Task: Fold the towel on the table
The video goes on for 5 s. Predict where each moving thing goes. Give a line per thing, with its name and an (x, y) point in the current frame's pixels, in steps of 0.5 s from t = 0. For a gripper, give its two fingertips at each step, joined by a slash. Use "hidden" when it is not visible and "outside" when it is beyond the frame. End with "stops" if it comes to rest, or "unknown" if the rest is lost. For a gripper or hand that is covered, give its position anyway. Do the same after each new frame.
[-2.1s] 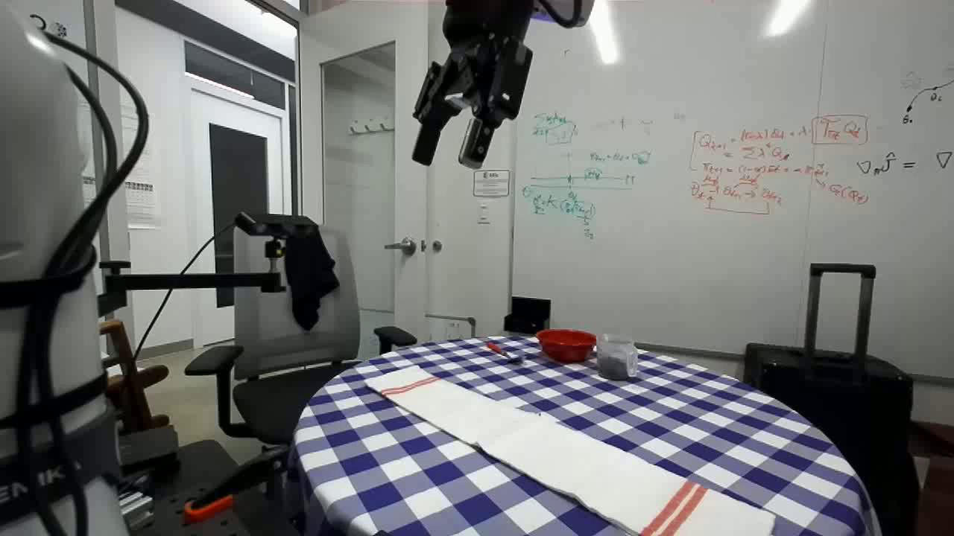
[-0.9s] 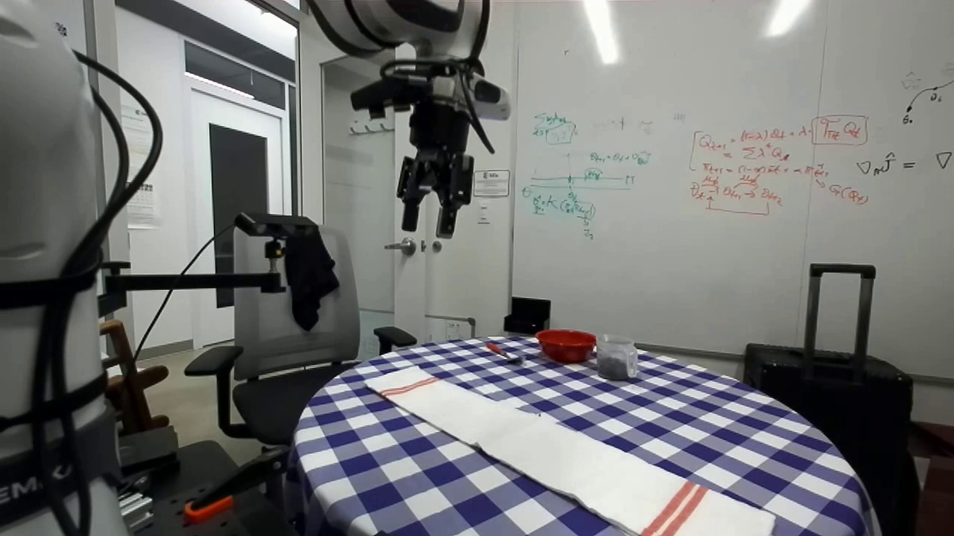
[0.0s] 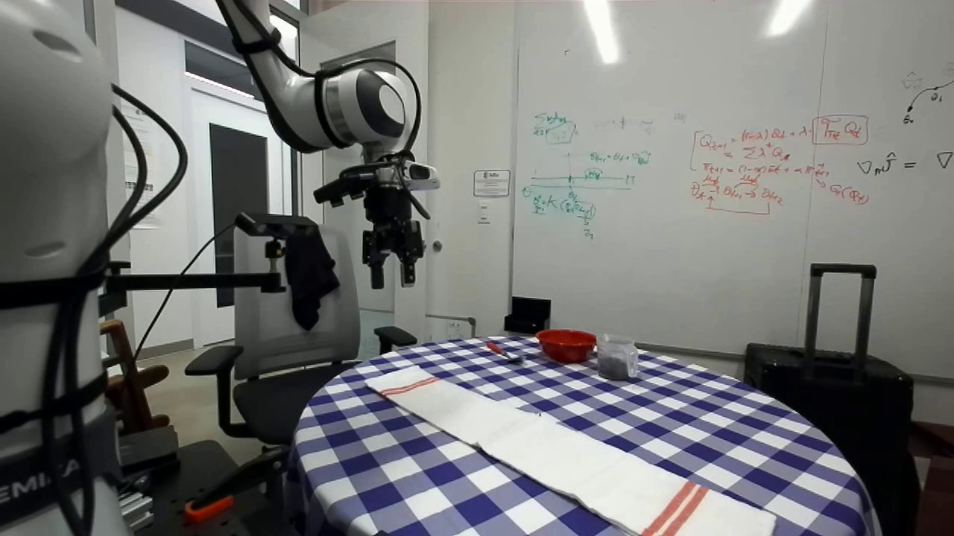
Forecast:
white towel with red stripes: (549, 451) (549, 451) (549, 451) (549, 451) (548, 451) (547, 451) (546, 450) (543, 449) (536, 444) (518, 429) (489, 400)
gripper: (410, 287)/(382, 289) (442, 307)/(415, 308) (444, 328)/(418, 327) (442, 342)/(418, 341) (443, 356)/(420, 356) (440, 369)/(422, 370) (431, 374)/(423, 375) (420, 373)/(420, 373) (413, 367)/(412, 367) (413, 334)/(413, 334) (408, 281)/(408, 281)

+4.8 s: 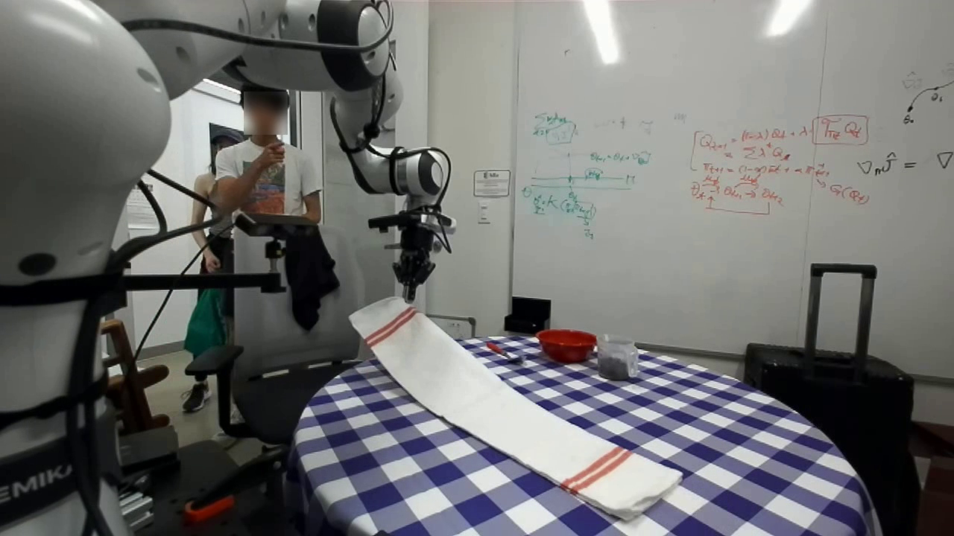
white towel with red stripes: (498, 411) (476, 384) (477, 377) (484, 368) (499, 356) (523, 346) (564, 337) (594, 343) (623, 348) (590, 364) (557, 381)
gripper: (410, 302)/(410, 302) (412, 260)/(412, 260) (431, 242)/(430, 242) (460, 228)/(460, 228) (505, 218)/(504, 219) (558, 198)/(557, 198) (602, 196)/(601, 197) (641, 207)/(640, 208) (670, 204)/(669, 205) (602, 251)/(600, 252) (527, 267)/(526, 268)

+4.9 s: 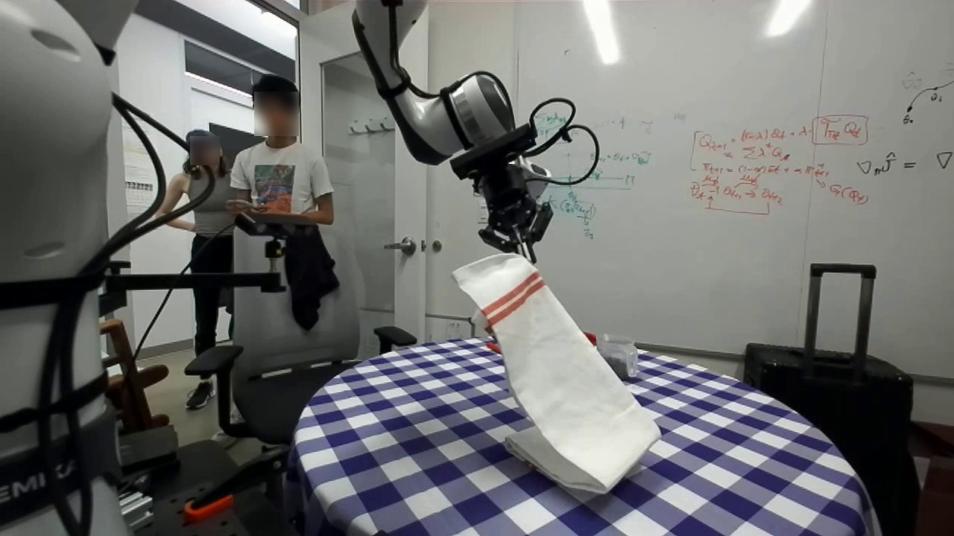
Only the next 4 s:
white towel with red stripes: (560, 378) (537, 397) (539, 411) (553, 421) (568, 432) (575, 439) (581, 447) stops
gripper: (533, 266)/(532, 266) (509, 295)/(508, 296) (522, 330)/(521, 330) (566, 326)/(565, 326) (598, 353)/(597, 353) (613, 371)/(612, 372) (620, 367)/(599, 381) (568, 314)/(516, 327) (482, 257)/(436, 257)

